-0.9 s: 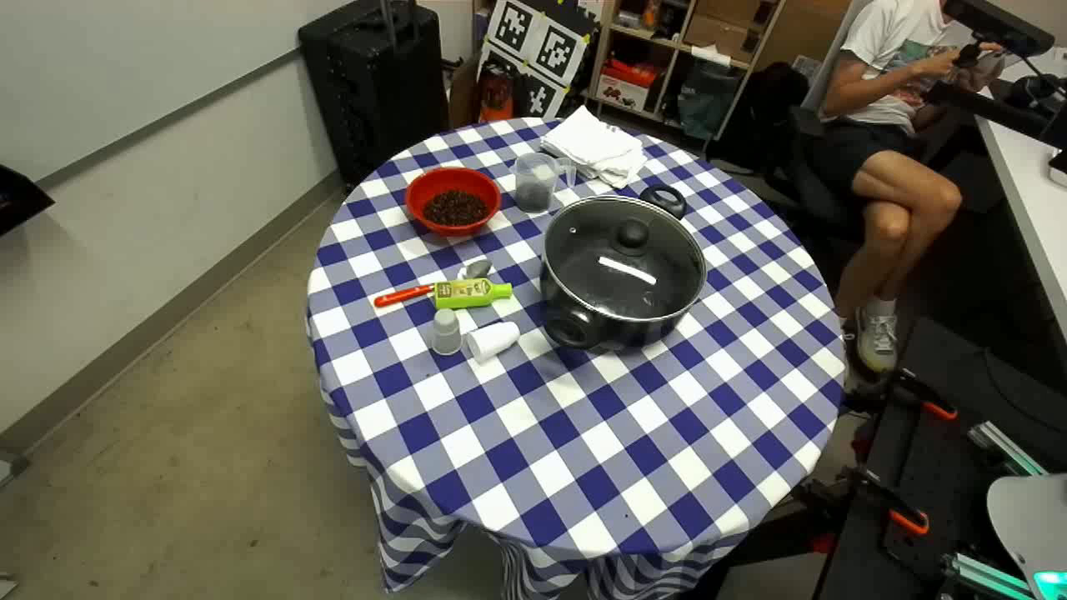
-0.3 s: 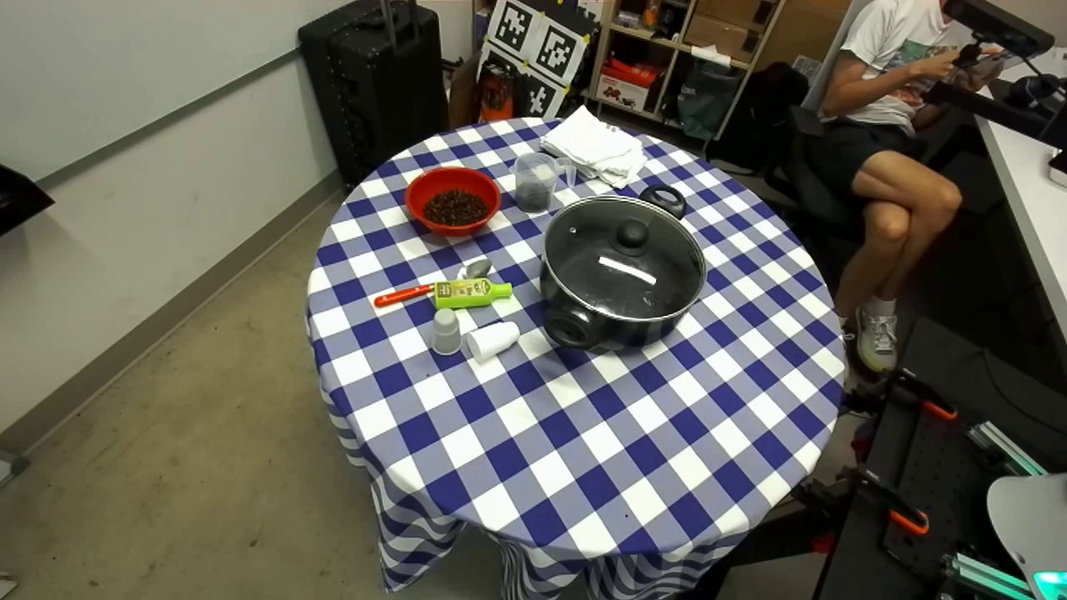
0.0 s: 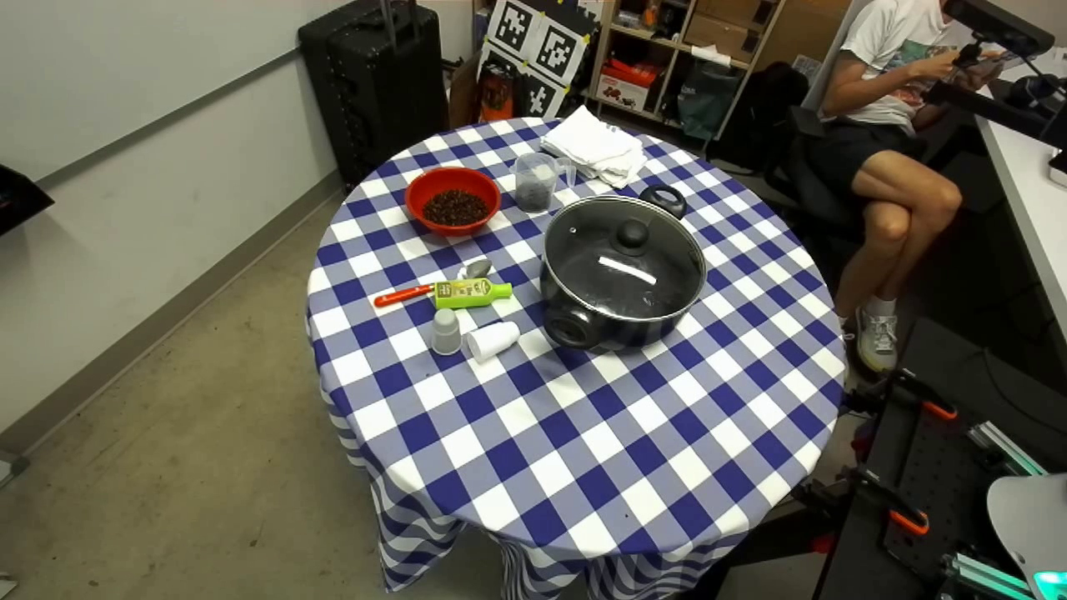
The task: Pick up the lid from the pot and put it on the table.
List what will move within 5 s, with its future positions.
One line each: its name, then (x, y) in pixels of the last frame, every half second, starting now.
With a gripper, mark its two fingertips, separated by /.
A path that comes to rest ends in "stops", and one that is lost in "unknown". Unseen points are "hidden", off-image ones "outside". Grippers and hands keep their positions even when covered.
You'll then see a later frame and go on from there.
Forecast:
gripper: (1052, 141)/outside (997, 170)/(1022, 200) (874, 177)/(888, 211) (790, 171)/(790, 198) (734, 154)/(716, 190) (700, 168)/(682, 211) (673, 179)/(659, 225) (663, 203)/(653, 250) (652, 227)/(648, 274) (645, 217)/(640, 263) (638, 207)/(631, 252)

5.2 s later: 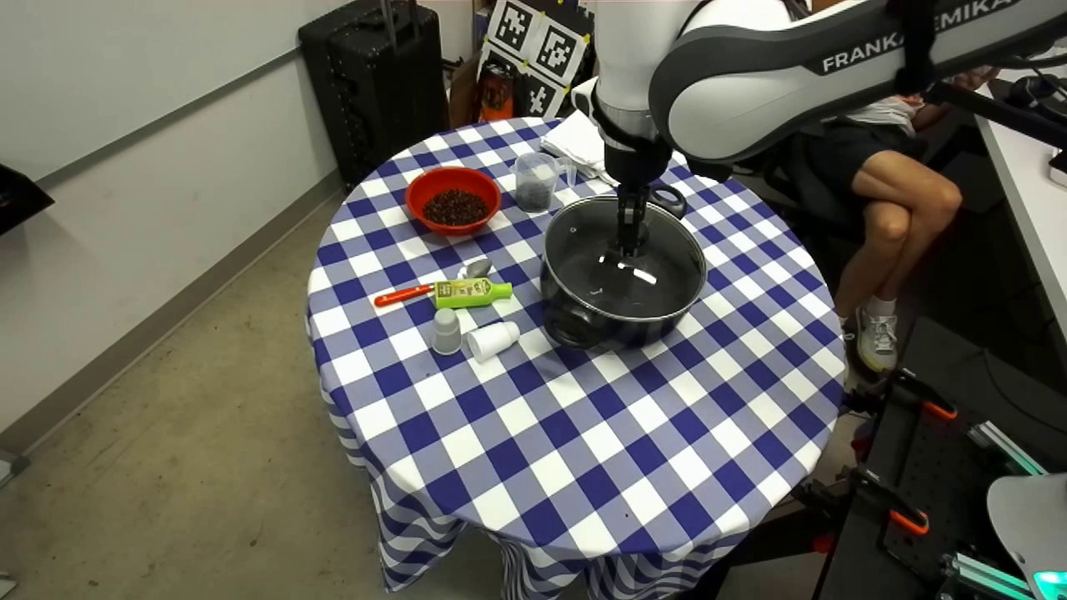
glass pot lid with black knob: (625, 257) (626, 254) (631, 244) (643, 226) (744, 172) (779, 192) (775, 224) (760, 247) (741, 246) (733, 239) (729, 242)
gripper: (635, 208)/(628, 252) (632, 220)/(627, 250) (632, 220)/(628, 244) (644, 189)/(647, 212) (746, 126)/(755, 147) (789, 158)/(792, 173) (783, 207)/(778, 218) (771, 227)/(761, 234) (756, 228)/(741, 234) (753, 218)/(734, 222) (745, 223)/(724, 227)

